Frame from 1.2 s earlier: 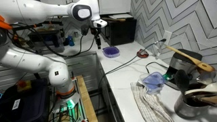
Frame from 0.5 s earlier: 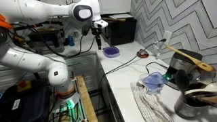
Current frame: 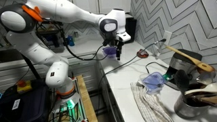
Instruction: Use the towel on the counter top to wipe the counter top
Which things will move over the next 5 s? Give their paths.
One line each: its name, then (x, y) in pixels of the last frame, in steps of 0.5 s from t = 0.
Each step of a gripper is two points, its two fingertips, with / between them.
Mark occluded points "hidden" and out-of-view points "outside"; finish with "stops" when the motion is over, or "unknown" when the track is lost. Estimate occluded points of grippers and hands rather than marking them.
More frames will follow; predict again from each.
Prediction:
striped white towel: (150, 105) (150, 105) (150, 105) (150, 105) (150, 105) (150, 105) (150, 105) (149, 105) (147, 105) (138, 101) (135, 94)
clear plastic container with blue lid: (152, 83) (152, 83) (152, 83) (152, 83) (152, 83) hidden hidden hidden hidden (158, 83) (158, 83)
gripper: (119, 60)/(120, 55) (130, 71)/(134, 65) (131, 78)/(136, 73) (134, 81)/(139, 75) (146, 99)/(150, 90) (148, 107)/(153, 96) (150, 108)/(155, 97) (150, 109)/(153, 103) (143, 108)/(144, 106) (132, 99)/(133, 97) (125, 83)/(127, 82)

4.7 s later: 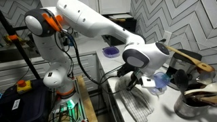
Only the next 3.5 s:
striped white towel: (134, 97) (136, 91) (140, 100) (140, 102) (137, 97) (140, 101) (139, 102) (137, 101)
gripper: (127, 90)/(128, 89) (130, 82)/(131, 81) (138, 95)/(139, 94) (134, 96)/(135, 95) (129, 91)/(130, 90) (138, 100)/(140, 99) (131, 98)/(132, 97) (129, 94)/(132, 91)

